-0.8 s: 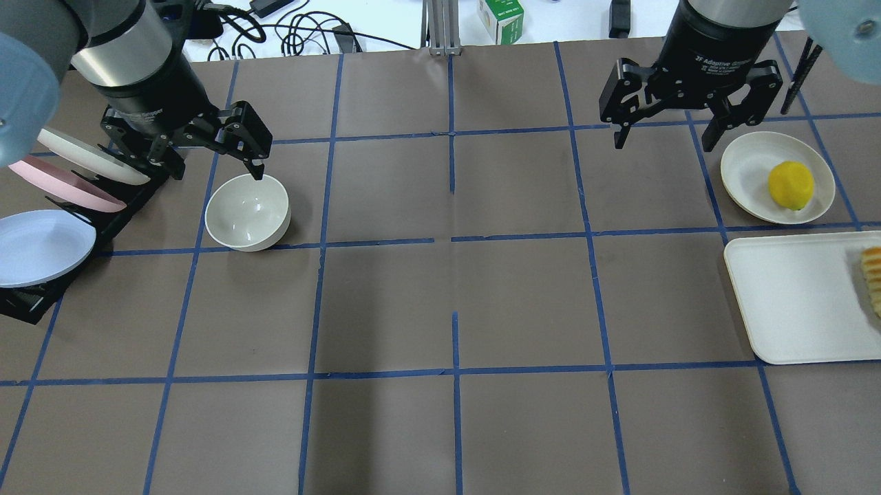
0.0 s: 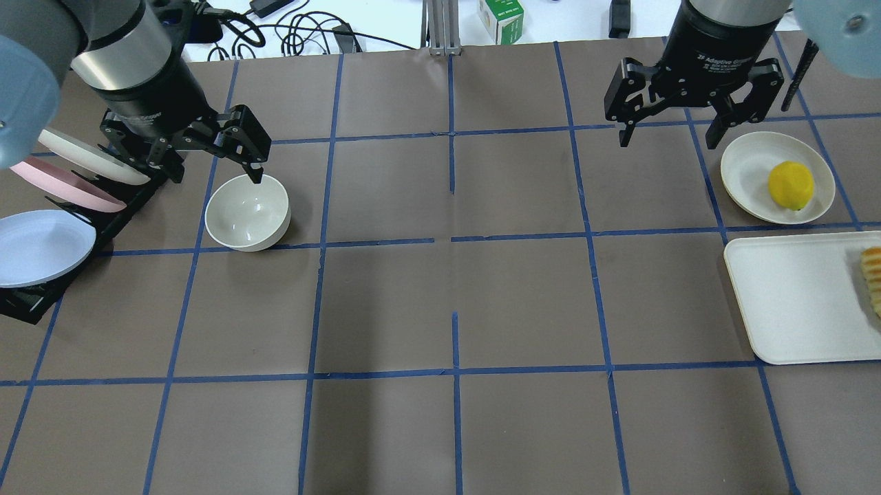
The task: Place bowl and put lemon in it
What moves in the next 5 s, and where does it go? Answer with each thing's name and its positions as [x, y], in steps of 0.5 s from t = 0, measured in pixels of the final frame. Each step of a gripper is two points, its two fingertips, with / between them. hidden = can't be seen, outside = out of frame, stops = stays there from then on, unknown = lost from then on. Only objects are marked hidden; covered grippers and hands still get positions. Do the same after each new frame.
white bowl: [248, 212] [248, 212] [248, 212] [248, 212] [248, 212] [268, 201] [343, 193] [429, 204] [456, 215] [453, 217] [451, 219]
yellow lemon: [790, 184] [790, 184] [790, 184] [790, 184] [791, 185] [794, 184] [808, 168] [792, 145] [716, 146] [610, 165] [504, 183]
robot's left gripper: [185, 178]/[257, 177] [142, 185]/[202, 181] [169, 200]/[217, 196] [193, 213]/[235, 209] [215, 219]/[229, 218] [222, 215]/[222, 215] [312, 205]/[312, 205] [400, 216]/[400, 216] [421, 224]/[424, 224] [371, 204]/[405, 202] [315, 189]/[371, 185]
robot's right gripper: [626, 142]/[705, 144] [731, 121]/[805, 120] [791, 137]/[849, 124] [788, 176]/[835, 162] [770, 194]/[814, 182] [773, 194]/[804, 186] [784, 176]/[815, 168] [776, 149]/[812, 142] [698, 140]/[737, 135] [578, 151]/[616, 152] [479, 181]/[514, 184]

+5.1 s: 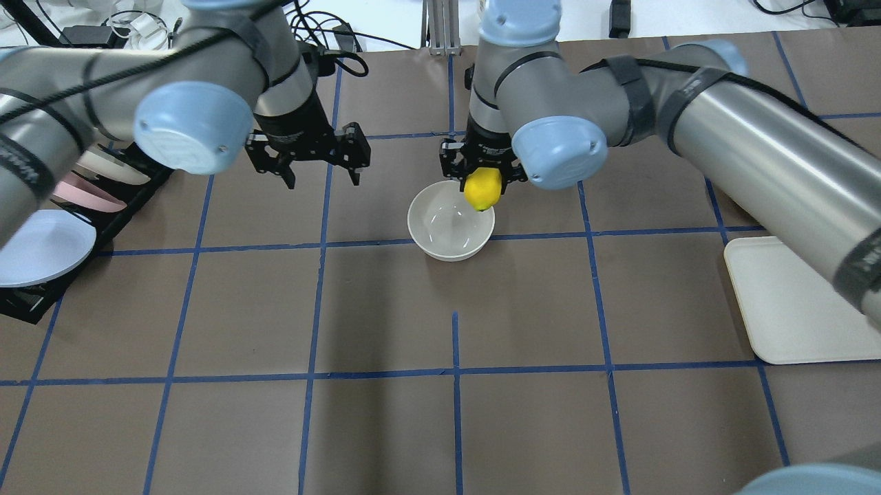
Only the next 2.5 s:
yellow lemon: [482, 187] [452, 217] [448, 227] stops
robot's left gripper: [296, 185]/[354, 181] [225, 173]/[293, 170] [195, 169]/[265, 165] [176, 169]/[248, 166] stops
robot's right gripper: [464, 188]/[499, 190] [433, 219]/[466, 218] [431, 226]/[463, 224] [427, 213]/[480, 208] [506, 182]/[573, 180] [586, 169]/[663, 172]

